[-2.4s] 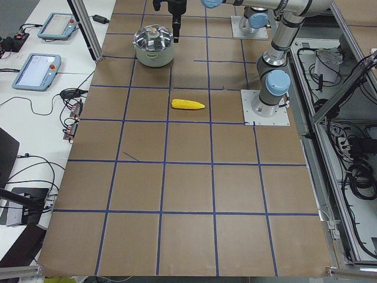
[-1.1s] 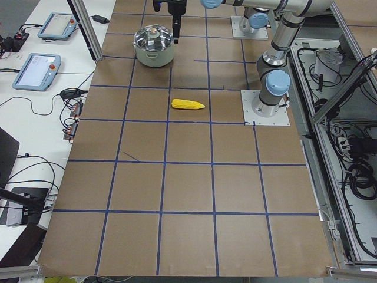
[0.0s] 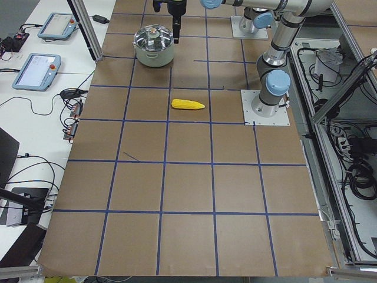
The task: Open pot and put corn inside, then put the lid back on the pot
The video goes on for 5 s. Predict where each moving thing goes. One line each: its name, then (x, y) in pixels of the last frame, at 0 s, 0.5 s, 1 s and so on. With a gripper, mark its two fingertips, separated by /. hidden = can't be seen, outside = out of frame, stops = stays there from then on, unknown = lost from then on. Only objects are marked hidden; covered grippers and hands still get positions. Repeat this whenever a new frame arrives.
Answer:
glass pot lid: (154, 37) (154, 37) (154, 37) (154, 37) (154, 37) (154, 37) (154, 37) (153, 36) (152, 35) (147, 18) hidden
robot's left gripper: (176, 44)/(177, 32) (176, 44)/(177, 33) (175, 45)/(176, 33) (175, 45)/(176, 32) (175, 45)/(176, 32) (175, 44)/(176, 32) (175, 44)/(176, 32) (176, 44)/(176, 32) (176, 44)/(177, 32) (178, 60)/(179, 48) (180, 84)/(183, 71)
robot's right gripper: (163, 19)/(163, 10) (155, 34)/(154, 25) (155, 39)/(154, 30) (156, 40)/(155, 31) (156, 39)/(155, 32) (154, 37)/(153, 30) (154, 37)/(154, 31) (154, 37)/(153, 32) (152, 33)/(152, 28) (149, 19)/(148, 14) outside

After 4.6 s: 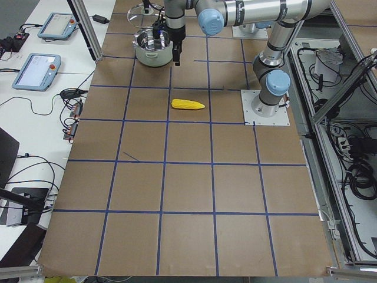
yellow corn cob: (187, 104) (187, 104) (187, 104) (186, 103) (183, 100) (176, 86) (164, 61) (159, 51) (155, 41) (153, 37) (154, 42)
robot's left gripper: (178, 65)/(180, 52) (180, 87)/(183, 74) (180, 104)/(182, 92) (183, 111)/(185, 100) (181, 107)/(182, 101) (171, 89)/(172, 85) (160, 62)/(160, 59) (150, 42)/(151, 39) (149, 37)/(150, 34) (148, 41)/(150, 35) (146, 40)/(149, 29)
robot's right gripper: (149, 15)/(148, 10) outside outside outside outside outside outside outside stops

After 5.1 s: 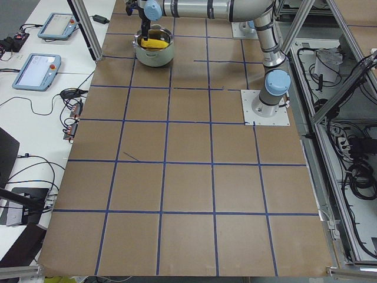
glass pot lid: hidden hidden (143, 31) (144, 31) (146, 33) (148, 34) (151, 36) stops
robot's left gripper: (147, 40)/(149, 30) (154, 49)/(156, 38) (166, 50)/(168, 39) (168, 48)/(170, 38) (169, 49)/(171, 38) stops
robot's right gripper: outside (143, 16)/(143, 11) (143, 29)/(144, 23) (145, 31)/(145, 25) (147, 33)/(147, 27) (152, 34)/(152, 29) stops

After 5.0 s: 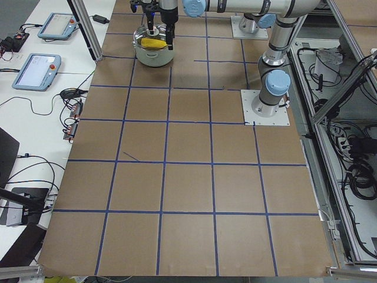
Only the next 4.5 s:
robot's right gripper: (154, 35)/(154, 30) (154, 36)/(154, 31) (154, 37)/(154, 32) (153, 36)/(154, 31) (152, 36)/(153, 30) (149, 32)/(150, 24) (146, 16)/(147, 8) outside outside outside

